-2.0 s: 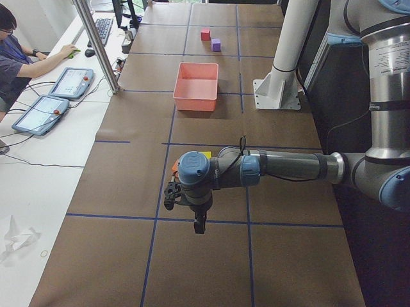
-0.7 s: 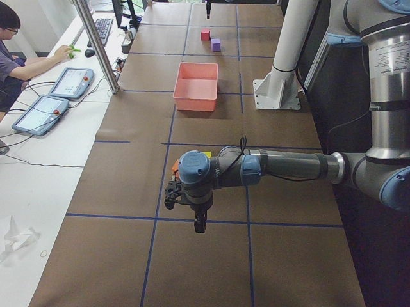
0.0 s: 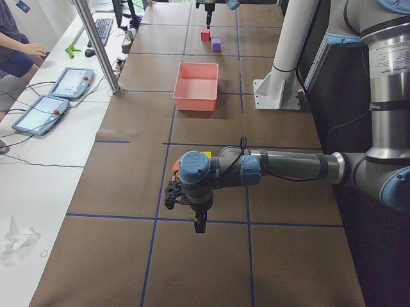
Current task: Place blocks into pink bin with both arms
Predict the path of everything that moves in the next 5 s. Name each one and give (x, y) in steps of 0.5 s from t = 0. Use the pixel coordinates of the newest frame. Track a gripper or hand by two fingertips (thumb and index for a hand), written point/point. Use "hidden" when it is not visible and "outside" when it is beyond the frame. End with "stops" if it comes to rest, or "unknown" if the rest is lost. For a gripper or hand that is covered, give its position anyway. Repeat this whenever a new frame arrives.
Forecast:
red block: (205, 35) (205, 35) (205, 35) (206, 34) (203, 35) (201, 42) (199, 50) (199, 59) (202, 72) (205, 86) (206, 92)
hand on the left: (42, 49)/(46, 54) (33, 58)/(35, 63) (29, 63)/(31, 68) (29, 66)/(32, 70) (38, 59)/(40, 64) (38, 61)/(40, 65) (38, 63)/(40, 67) (36, 66)/(39, 70) (33, 72)/(36, 76) (30, 77)/(32, 81) (28, 80)/(31, 83)
hand on the right: outside outside outside outside (30, 36)/(35, 38) (41, 36)/(45, 36) (52, 35)/(57, 34) (61, 35)/(65, 32) (61, 36)/(65, 33) (61, 36)/(65, 33) (51, 46)/(55, 44)
robot's left gripper: (203, 228)/(206, 204) (203, 229)/(206, 205) (203, 228)/(206, 205) (203, 228)/(206, 204) (203, 228)/(206, 204) (201, 224)/(204, 200) (186, 210)/(193, 188) (178, 199)/(188, 180) (178, 187)/(187, 169) (175, 180)/(183, 163) (176, 175)/(183, 160)
robot's right gripper: (209, 27)/(210, 21) (208, 31)/(209, 25) (208, 33)/(208, 26) (208, 35)/(208, 28) (206, 35)/(206, 31) (199, 34)/(199, 30) (196, 46)/(198, 42) (202, 69)/(205, 64) (202, 75)/(206, 67) (198, 59)/(200, 51) (197, 49)/(198, 42)

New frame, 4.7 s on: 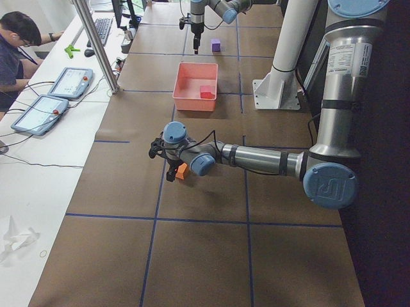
orange block: (180, 169) (180, 169) (180, 161) (180, 133) (179, 104) (184, 91) (192, 87) stops
hand on the left: (28, 80)/(31, 84) (28, 79)/(31, 82) (28, 79)/(31, 81) outside outside outside outside outside outside (55, 53)/(58, 58) (58, 50)/(62, 55)
hand on the right: (61, 36)/(65, 33) (41, 56)/(45, 55) (28, 70)/(33, 69) (33, 69)/(38, 68) (38, 69)/(43, 68) outside outside outside outside (52, 53)/(55, 57) (56, 54)/(59, 58)
robot's left gripper: (174, 178)/(181, 162) (178, 175)/(185, 160) (179, 174)/(184, 164) (174, 153)/(177, 145) (174, 111)/(175, 102) (190, 89)/(189, 82) (195, 89)/(194, 77) (196, 89)/(195, 77) stops
robot's right gripper: (197, 53)/(199, 45) (198, 48)/(198, 40) (198, 47)/(199, 39) (197, 41)/(197, 34) (201, 32)/(199, 24) (208, 30)/(204, 23) (210, 35)/(208, 28) (211, 42)/(210, 35) (212, 43)/(211, 36) (217, 45)/(215, 38) (218, 47)/(216, 42)

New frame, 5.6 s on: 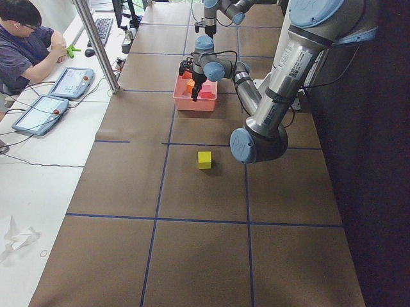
purple block: hidden hidden (207, 59) (209, 82) stops
yellow block: (205, 160) (205, 160) (205, 160) (205, 160) (205, 160) (205, 160) (203, 157) (196, 145) (192, 131) (193, 117) (193, 102)
hand on the right: (60, 56)/(63, 60) (60, 56)/(63, 60) (61, 53)/(63, 57) (62, 44)/(66, 47) stops
robot's left gripper: (194, 102)/(199, 91) (184, 125)/(194, 114) (188, 148)/(197, 135) (197, 157)/(199, 142) (204, 161)/(205, 145) (208, 167)/(208, 152) (210, 170)/(210, 156) (205, 161)/(206, 152) (190, 129)/(191, 121) (191, 98)/(192, 90) (196, 87)/(196, 79)
robot's right gripper: (211, 52)/(211, 47) (207, 53)/(208, 48) (205, 64)/(208, 59) (205, 67)/(209, 59) (207, 66)/(210, 58) (207, 65)/(211, 57) (207, 65)/(211, 57) (208, 63)/(211, 55) (206, 55)/(207, 47) (200, 41)/(200, 34) (200, 33)/(198, 25)

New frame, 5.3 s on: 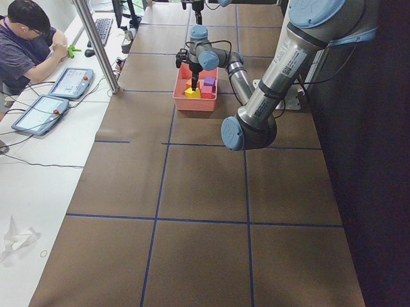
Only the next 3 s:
robot's left gripper: (194, 91)/(196, 80) (186, 106)/(191, 94) (168, 135)/(179, 122) (167, 185)/(178, 167) (187, 216)/(194, 194) (196, 223)/(201, 200) (200, 225)/(205, 203)
robot's right gripper: (200, 30)/(198, 22) (202, 17)/(199, 11) (211, 2)/outside outside stops

